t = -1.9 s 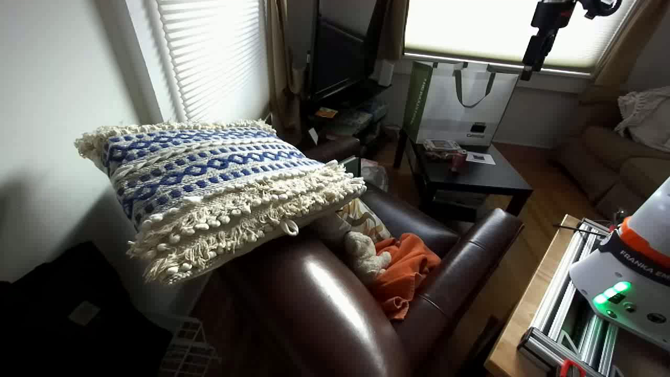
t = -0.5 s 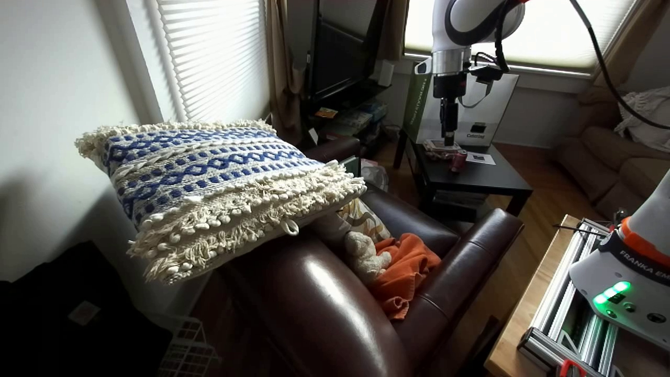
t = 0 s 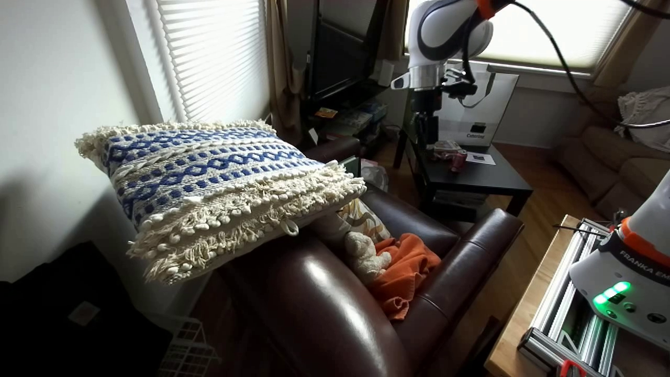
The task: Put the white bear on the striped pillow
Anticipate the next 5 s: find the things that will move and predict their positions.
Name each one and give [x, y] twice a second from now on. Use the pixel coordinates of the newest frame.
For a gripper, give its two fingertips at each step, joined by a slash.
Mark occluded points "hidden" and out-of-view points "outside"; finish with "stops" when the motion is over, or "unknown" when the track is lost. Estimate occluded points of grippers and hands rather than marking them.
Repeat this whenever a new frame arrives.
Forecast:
white plush bear: [365, 258] [365, 258] [365, 258] [365, 258] [365, 258] [365, 258] [365, 258] [370, 257] [379, 247] [392, 230] [396, 196]
gripper: [422, 151]/[429, 158] [383, 203]/[395, 207] [384, 213]/[398, 213] [368, 231]/[371, 235] [368, 239]/[360, 245] [369, 236]/[354, 242] [359, 240]/[353, 243] [363, 243]/[361, 244] [388, 230]/[385, 231] [405, 216]/[403, 216] [406, 179]/[404, 179]

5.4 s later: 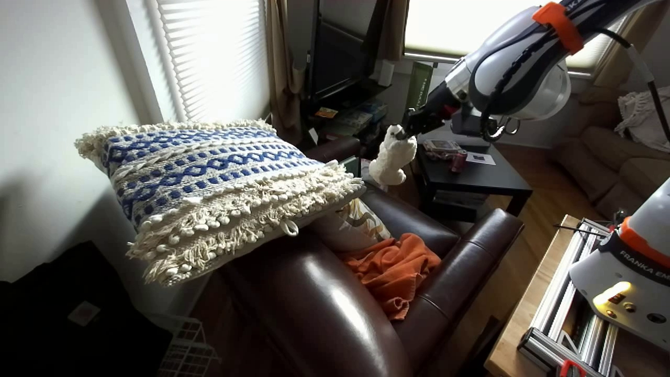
white plush bear: [393, 157] [373, 128] [354, 99] [270, 59] [176, 18] [187, 27] [214, 48] [225, 95] [204, 95] [199, 95] [205, 104]
gripper: [401, 140]/[399, 140] [379, 96]/[377, 97] [366, 70]/[364, 70] [305, 42]/[302, 41] outside outside [228, 4]/outside [233, 62]/[229, 59] [218, 68]/[214, 63] [219, 54]/[215, 50] [224, 67]/[221, 62]

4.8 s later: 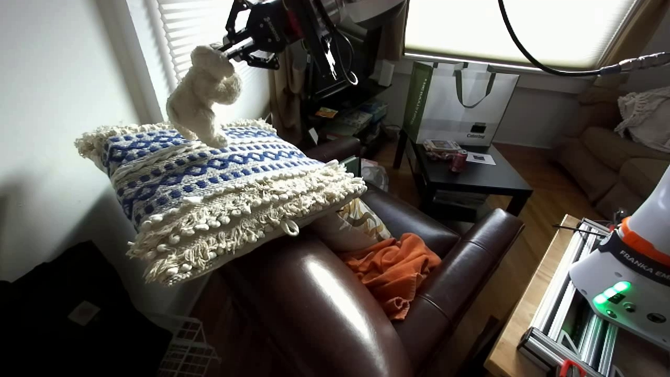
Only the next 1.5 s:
white plush bear: [201, 97] [212, 115] [222, 120] [228, 123]
gripper: [220, 61]/[216, 56] [241, 89]/[235, 81] [278, 120]/[254, 99] [298, 97]/[263, 77]

